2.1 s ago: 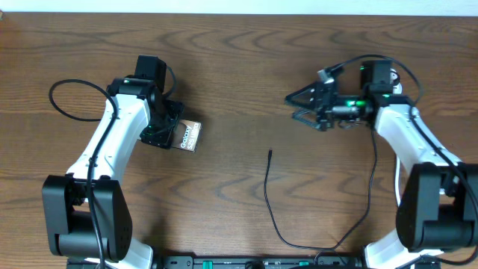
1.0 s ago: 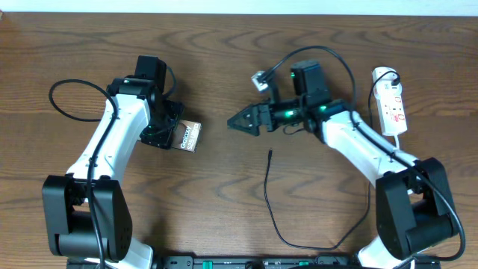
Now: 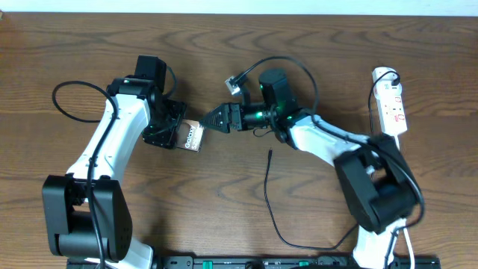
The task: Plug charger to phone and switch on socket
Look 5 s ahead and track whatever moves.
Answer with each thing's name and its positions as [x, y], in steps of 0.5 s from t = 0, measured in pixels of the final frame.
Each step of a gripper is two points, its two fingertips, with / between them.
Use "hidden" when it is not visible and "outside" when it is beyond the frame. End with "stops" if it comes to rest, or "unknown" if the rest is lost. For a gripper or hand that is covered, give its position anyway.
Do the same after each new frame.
Galaxy smartphone: [175, 132] [175, 131] [178, 131] [182, 133] [185, 135] stops
robot's left gripper: [174, 143]/[182, 119] [175, 141]/[182, 117] [180, 142]/[183, 117] [184, 145]/[186, 120] [187, 146]/[189, 121] stops
robot's right gripper: [201, 123]/[214, 123] [196, 126]/[209, 131] [190, 126]/[205, 134] [190, 125]/[206, 133] [184, 130]/[201, 137] [185, 131]/[199, 136] [187, 132]/[196, 135] [188, 132]/[195, 135] stops

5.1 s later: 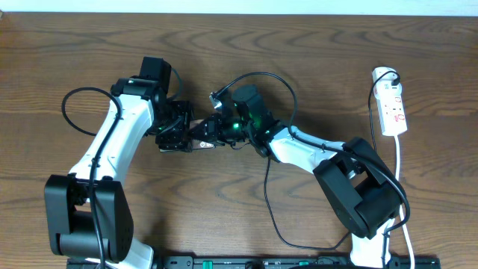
Galaxy smartphone: [187, 135] [187, 135] [187, 135] [187, 136] [187, 137] [187, 137] [187, 136] [192, 133] [206, 119] [223, 98] [226, 94]
robot's left gripper: [190, 147]/[192, 122] [189, 147]/[192, 122] [189, 147]/[192, 122] [189, 149]/[192, 120] [190, 150]/[193, 118] [190, 150]/[194, 118] [185, 147]/[190, 115] [175, 132]/[180, 97] [164, 110]/[174, 75] [175, 98]/[183, 66] [190, 97]/[192, 69]
robot's right gripper: [190, 134]/[191, 135] [190, 134]/[191, 134] [190, 134]/[191, 134] [190, 134]/[191, 134] [190, 135]/[190, 135] [190, 135]/[190, 135] [191, 134]/[191, 134] [197, 131]/[197, 131] [210, 116]/[211, 116] [228, 96]/[228, 97] [230, 93]/[230, 93]

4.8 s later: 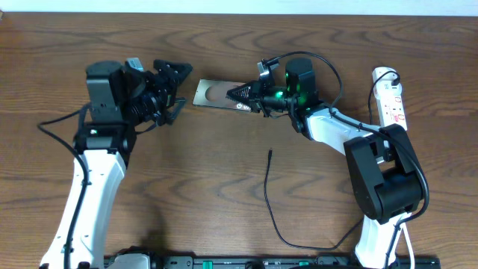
Galaxy smartphone: [223, 96] [230, 92] [232, 87] [223, 87] [216, 85] [203, 91] [194, 97] [189, 101] [188, 102] [184, 106] [182, 107]
robot's left gripper: [185, 96]/[190, 67] [194, 102]/[193, 75] [195, 108]/[191, 83] [192, 109]/[187, 84] [189, 109]/[183, 83] [185, 109]/[179, 83] [182, 108]/[175, 82] [182, 107]/[175, 81] [178, 106]/[171, 81] [177, 103]/[172, 85] [177, 102]/[172, 87]
robot's right gripper: [229, 94]/[229, 94] [235, 90]/[236, 90] [237, 85]/[238, 86] [236, 81]/[236, 82] [220, 83]/[220, 84] [201, 94]/[202, 94] [197, 97]/[197, 97] [192, 101]/[192, 102] [192, 101]/[192, 102] [186, 106]/[186, 107] [186, 107]/[186, 108]

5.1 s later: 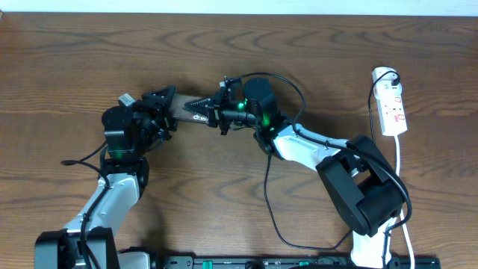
Galaxy smartphone: [182, 108] [181, 108] [181, 108] [181, 107] [181, 107] [181, 107] [181, 107] [182, 108] [172, 108] [156, 111] [157, 124]
robot's left gripper: [177, 102]/[172, 87] [176, 100]/[174, 91] [176, 98]/[174, 93] [176, 98]/[175, 95] [175, 97]/[175, 95] [175, 97]/[175, 95] [175, 97]/[175, 96] [175, 98]/[175, 97] [162, 97]/[161, 96] [144, 100]/[144, 99] [151, 106]/[151, 106]
robot's right gripper: [186, 107]/[186, 108] [187, 107]/[187, 107] [187, 107]/[187, 107] [187, 106]/[187, 107] [187, 106]/[187, 107] [187, 106]/[187, 107] [186, 105]/[187, 108] [181, 95]/[189, 121] [182, 94]/[191, 120] [185, 92]/[194, 117] [184, 96]/[195, 113]

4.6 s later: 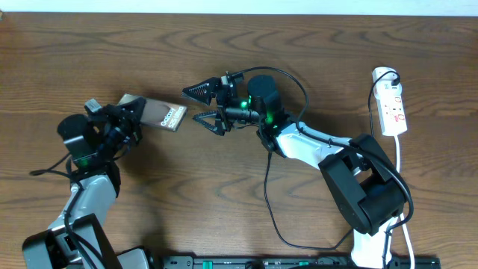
Galaxy smartphone: [152, 112] [158, 127] [161, 134] [161, 136] stops
robot's left gripper: [143, 101]/[143, 100] [155, 109]/[155, 108] [166, 119]/[167, 119] stops
robot's right gripper: [185, 93]/[194, 116] [184, 97]/[196, 112] [192, 106]/[203, 108] [219, 114]/[235, 119] [261, 117]/[290, 124] [281, 134]/[316, 142] [259, 137]/[294, 143] [253, 148]/[286, 157] [252, 154]/[285, 163] [251, 158]/[283, 167] [248, 152]/[280, 160]

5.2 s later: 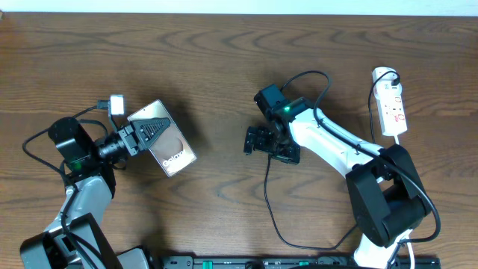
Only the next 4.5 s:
robot's right gripper: [248, 151]/[280, 159] [249, 150]/[281, 159] [252, 153]/[280, 161] [258, 156]/[274, 160] [260, 157]/[273, 160] [265, 157]/[275, 160] [267, 158]/[274, 159] [269, 159]/[271, 160] [270, 159]/[270, 159] [271, 162]/[271, 162]

